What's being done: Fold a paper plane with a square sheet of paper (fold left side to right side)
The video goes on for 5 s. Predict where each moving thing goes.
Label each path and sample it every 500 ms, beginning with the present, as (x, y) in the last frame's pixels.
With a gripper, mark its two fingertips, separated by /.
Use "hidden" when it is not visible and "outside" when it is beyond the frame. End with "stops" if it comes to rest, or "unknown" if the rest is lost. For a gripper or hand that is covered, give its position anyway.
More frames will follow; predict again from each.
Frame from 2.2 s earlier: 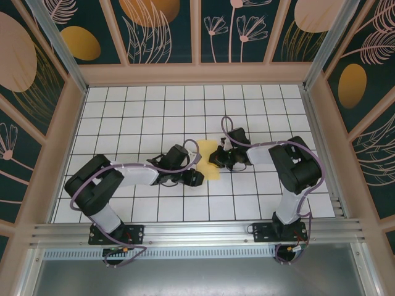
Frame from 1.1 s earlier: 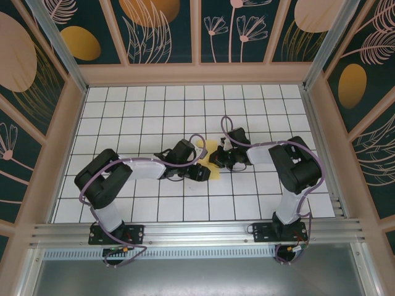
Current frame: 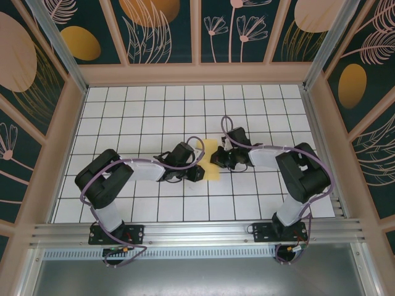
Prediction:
robot's right gripper: (211, 162)/(211, 162) (206, 168)/(206, 168) (211, 164)/(211, 164) (221, 155)/(222, 155) (210, 159)/(210, 159) stops

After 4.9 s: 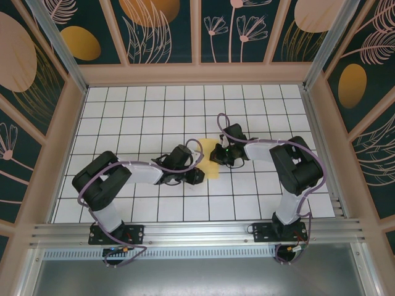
yellow paper sheet: (208, 158) (208, 158) (208, 158) (208, 159) (208, 159) (208, 159) (209, 159) (210, 158) (210, 157) (210, 157) (213, 149)
robot's left gripper: (201, 177)/(203, 178) (196, 182)/(199, 183) (202, 171)/(205, 172) (200, 175)/(202, 175) (200, 175)/(201, 175) (200, 175)/(201, 175) (197, 173)/(203, 174) (194, 158)/(204, 159) (200, 161)/(202, 161) (199, 158)/(199, 158) (193, 154)/(202, 154)
robot's right gripper: (211, 160)/(212, 160) (212, 160)/(212, 160) (212, 160)/(212, 160) (213, 160)/(214, 160) (205, 166)/(205, 167) (209, 165)/(210, 165) (221, 155)/(221, 155) (227, 148)/(236, 152) (221, 154)/(230, 158) (213, 155)/(220, 159) (210, 155)/(210, 155)

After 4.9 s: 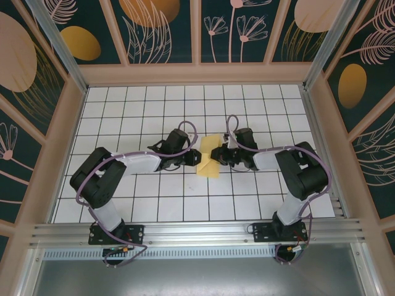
yellow paper sheet: (209, 156) (226, 120) (212, 103) (200, 101) (190, 109) (179, 118) (184, 136) (193, 147) stops
robot's left gripper: (197, 157)/(200, 158) (181, 121)/(196, 120) (198, 117)/(202, 118) (200, 119)/(201, 120) (198, 123)/(198, 123) (180, 135)/(180, 135) (186, 156)/(187, 156) (200, 158)/(209, 162) (184, 133)/(199, 131) (175, 144)/(187, 139) (175, 143)/(187, 138)
robot's right gripper: (209, 156)/(210, 157) (226, 126)/(226, 126) (215, 102)/(215, 102) (210, 105)/(210, 104) (219, 107)/(222, 106) (258, 132)/(270, 139) (265, 138)/(276, 146) (261, 144)/(272, 152) (236, 144)/(246, 150) (199, 124)/(209, 128) (197, 127)/(206, 132)

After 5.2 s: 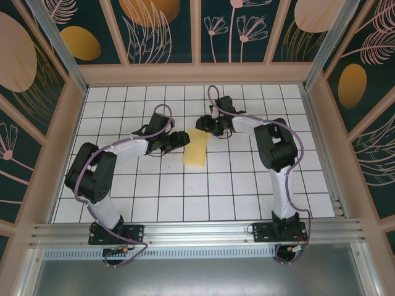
robot's left gripper: (177, 145)/(188, 141) (182, 152)/(189, 148) (183, 152)/(190, 149) (185, 152)/(190, 150) (186, 153)/(187, 152) (188, 153)/(189, 153) (192, 154)/(192, 154) (192, 155)/(192, 154) (192, 155)/(192, 155) (188, 154)/(195, 150) (191, 140)/(196, 137)
robot's right gripper: (197, 128)/(205, 131) (198, 129)/(205, 131) (198, 129)/(205, 131) (198, 129)/(205, 131) (197, 128)/(205, 131) (205, 141)/(217, 139) (194, 172)/(203, 162) (193, 170)/(200, 159) (195, 162)/(196, 161) (197, 165)/(197, 165) (198, 165)/(198, 164)

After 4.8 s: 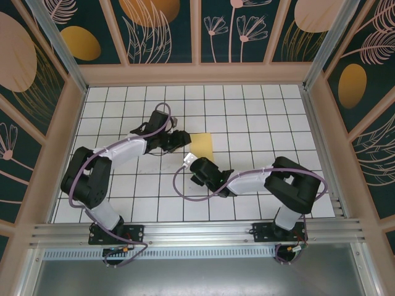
robot's left gripper: (183, 145)/(190, 142) (201, 140)/(205, 138) (202, 145)/(205, 143) (202, 145)/(205, 144) (202, 145)/(205, 144) (202, 145)/(205, 144) (202, 145)/(205, 144) (202, 144)/(206, 143) (190, 137)/(195, 135) (199, 149)/(202, 148) (199, 153)/(202, 152)
robot's right gripper: (197, 165)/(197, 165) (198, 164)/(198, 164) (201, 164)/(201, 164) (206, 158)/(206, 158) (208, 155)/(208, 155) stops

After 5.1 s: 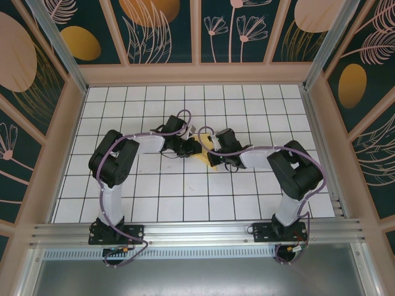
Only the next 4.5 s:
robot's right gripper: (210, 156)/(210, 156) (210, 156)/(210, 156) (211, 146)/(218, 145) (203, 158)/(207, 157) (204, 164)/(208, 163) (206, 163)/(210, 164) (207, 165)/(211, 165) (209, 167)/(213, 168) (215, 168)/(219, 169) (205, 159)/(206, 159)

